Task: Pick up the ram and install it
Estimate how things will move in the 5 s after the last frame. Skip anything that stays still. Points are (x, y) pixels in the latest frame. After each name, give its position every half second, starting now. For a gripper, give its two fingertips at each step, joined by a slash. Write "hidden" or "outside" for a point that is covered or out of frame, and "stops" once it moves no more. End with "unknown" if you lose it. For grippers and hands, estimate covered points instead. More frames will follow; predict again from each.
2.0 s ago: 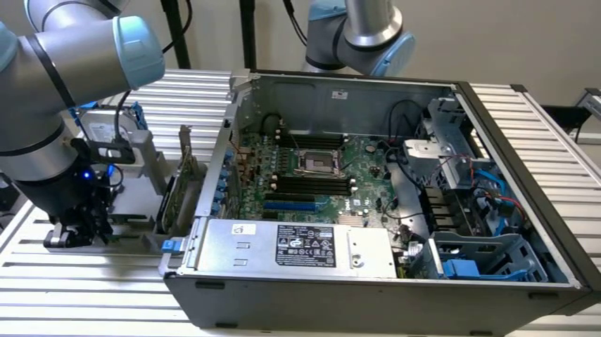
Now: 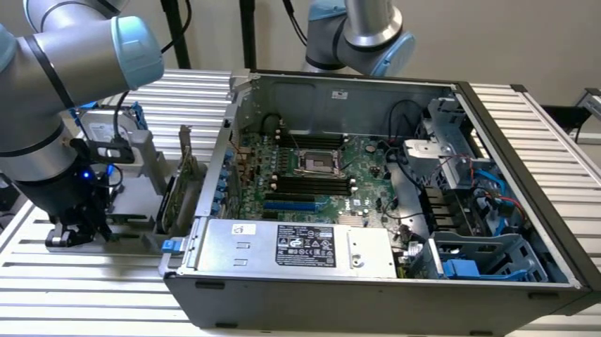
green RAM stick: (99, 239) (99, 239) (98, 238) (97, 236) (95, 234) (94, 233) (91, 230) (84, 223) (79, 214) (78, 204) (83, 194)
gripper: (104, 234)/(100, 241) (103, 236)/(102, 239) (103, 236)/(102, 238) (103, 236)/(102, 238) (102, 236)/(101, 238) (100, 233)/(100, 235) (97, 229)/(97, 231) (92, 222)/(91, 224) (88, 213)/(86, 215) (87, 204)/(85, 206) (90, 194)/(89, 196)

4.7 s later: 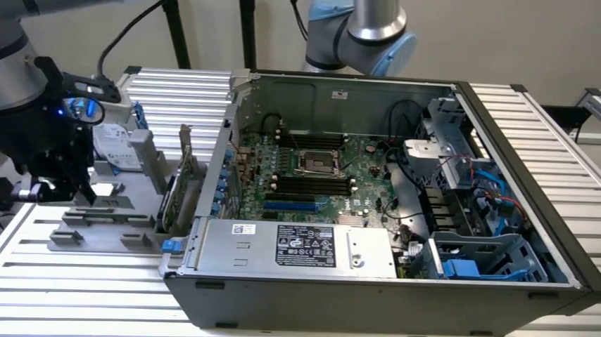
green RAM stick: (78, 200) (86, 190) (95, 180) (105, 169) (116, 159) (130, 152) (148, 149) (169, 148) (189, 148) (209, 147) (230, 146)
gripper: (87, 200)/(86, 202) (92, 190)/(91, 192) (102, 179)/(101, 181) (113, 167)/(112, 169) (126, 156)/(125, 158) (142, 149)/(141, 151) (161, 146)/(160, 148) (180, 145)/(180, 148) (199, 145)/(199, 147) (219, 145)/(219, 147) (239, 145)/(238, 147)

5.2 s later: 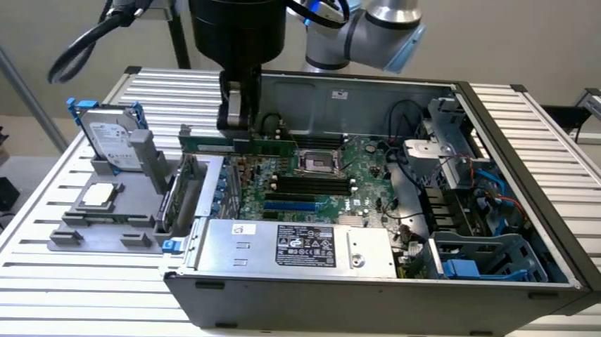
green RAM stick: (238, 146) (257, 147) (274, 146) (290, 143) (300, 135) (305, 133) (310, 132) (312, 131) stops
gripper: (247, 145)/(246, 147) (266, 145)/(266, 147) (285, 146)/(285, 148) (298, 143)/(298, 145) (306, 135)/(306, 137) (312, 132)/(312, 134) (316, 131)/(316, 133) (318, 131)/(318, 132) stops

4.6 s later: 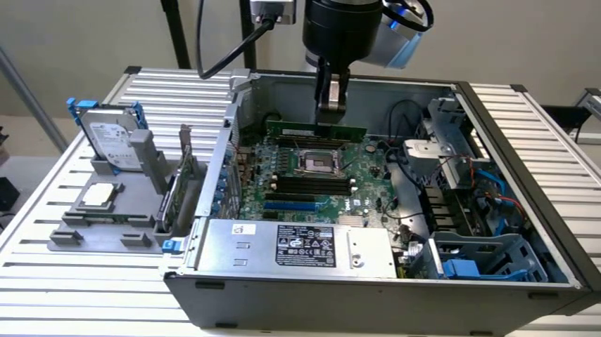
green RAM stick: (316, 131) (316, 129) (315, 128) (314, 126) (314, 125) (313, 126) (312, 127) (311, 130) (311, 135) (312, 139) (312, 144)
gripper: (322, 131)/(322, 132) (322, 131)/(322, 132) (322, 131)/(322, 132) (321, 130)/(322, 132) (320, 127)/(320, 128) (317, 124)/(317, 125) (316, 125)/(316, 127) (316, 130)/(316, 131) (315, 134)/(315, 136) (315, 139)/(315, 140) (317, 143)/(317, 145)

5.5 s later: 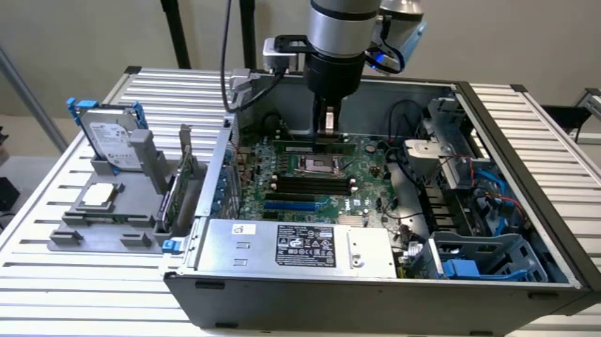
green RAM stick: (314, 148) (314, 153) (315, 157) (315, 162) (315, 167) (315, 171) (315, 175) (315, 178) stops
gripper: (318, 147)/(318, 149) (318, 152)/(318, 153) (318, 156)/(318, 158) (318, 161)/(318, 162) (319, 165)/(319, 167) (319, 170)/(319, 171) (319, 173)/(319, 175) (319, 177)/(319, 179) stops

